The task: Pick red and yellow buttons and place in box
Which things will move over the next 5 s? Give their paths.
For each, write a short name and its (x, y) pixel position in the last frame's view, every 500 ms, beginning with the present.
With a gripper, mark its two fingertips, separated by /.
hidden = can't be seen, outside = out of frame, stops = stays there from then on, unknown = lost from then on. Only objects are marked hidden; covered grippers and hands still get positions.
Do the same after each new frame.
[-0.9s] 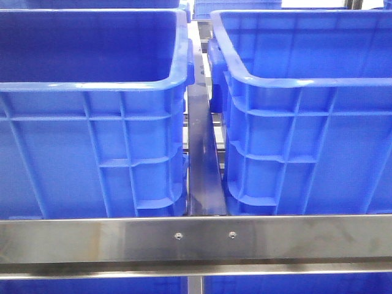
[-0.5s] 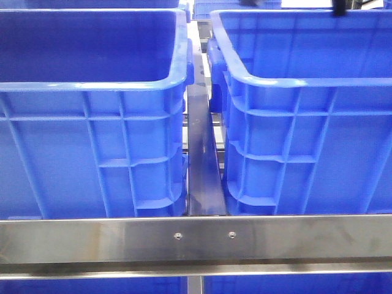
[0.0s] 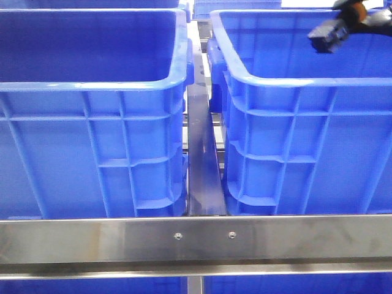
yellow push button: (337, 29) (356, 75) hidden hidden hidden hidden hidden hidden hidden hidden hidden
black gripper: (333, 8)/(350, 29) (348, 58)/(365, 79) (346, 66)/(368, 92) (345, 74)/(371, 104) outside outside outside outside outside outside outside

